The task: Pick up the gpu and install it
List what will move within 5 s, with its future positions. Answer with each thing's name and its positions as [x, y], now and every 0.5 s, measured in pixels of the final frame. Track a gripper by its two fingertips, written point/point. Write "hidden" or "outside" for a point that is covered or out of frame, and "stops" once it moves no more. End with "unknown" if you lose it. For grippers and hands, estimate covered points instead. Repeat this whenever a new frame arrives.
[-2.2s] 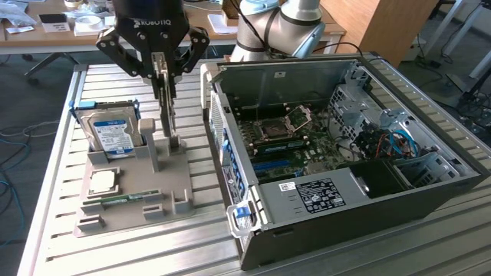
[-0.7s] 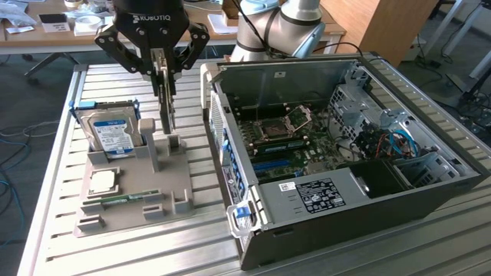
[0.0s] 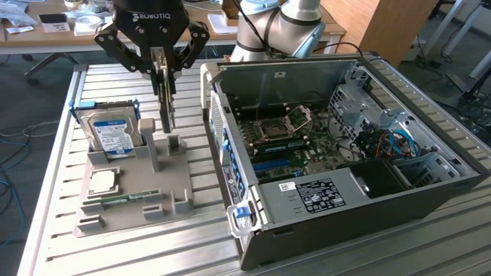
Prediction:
green graphics card with black fan: [164, 92] [166, 92] [170, 91] [176, 90] [182, 90] [190, 89] [198, 88] [206, 87] [215, 87] [224, 86] [233, 85]
gripper: [172, 92]/[159, 93] [173, 92]/[161, 93] [177, 92]/[165, 93] [182, 91]/[170, 92] [188, 91]/[176, 91] [195, 90]/[183, 91] [202, 89]/[191, 90] [210, 89]/[198, 89] [217, 88]/[206, 89] [226, 87]/[215, 88] [234, 86]/[223, 87]

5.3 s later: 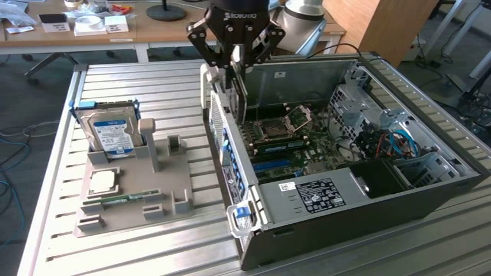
green graphics card with black fan: [238, 85] [246, 84] [255, 83] [264, 82] [273, 81] [281, 80] [290, 79] [299, 78] [307, 77] [315, 76] [323, 75]
gripper: [238, 86]/[228, 87] [247, 85]/[236, 86] [256, 84]/[246, 85] [265, 83]/[255, 84] [274, 82]/[264, 83] [283, 81]/[273, 82] [292, 80]/[282, 81] [300, 79]/[291, 80] [309, 79]/[300, 79] [319, 78]/[311, 78] [329, 77]/[321, 77]

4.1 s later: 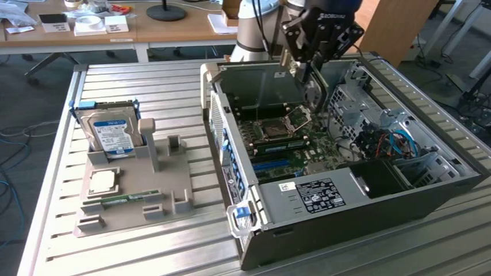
green graphics card with black fan: [308, 77] [316, 76] [325, 75] [333, 74] [341, 73] [342, 73] stops
gripper: [311, 78]/[302, 79] [321, 77]/[313, 78] [331, 76]/[323, 77] [339, 76]/[331, 76] [345, 75]/[337, 76] [347, 75]/[339, 76] stops

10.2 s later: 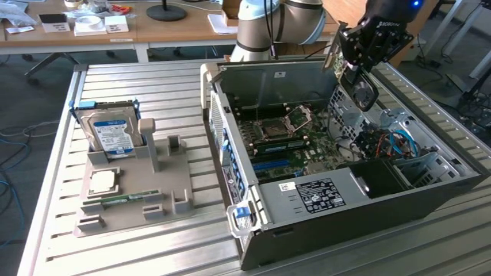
green graphics card with black fan: [354, 74] [354, 75] [353, 76] [352, 76] [350, 77] [349, 77] [347, 77] stops

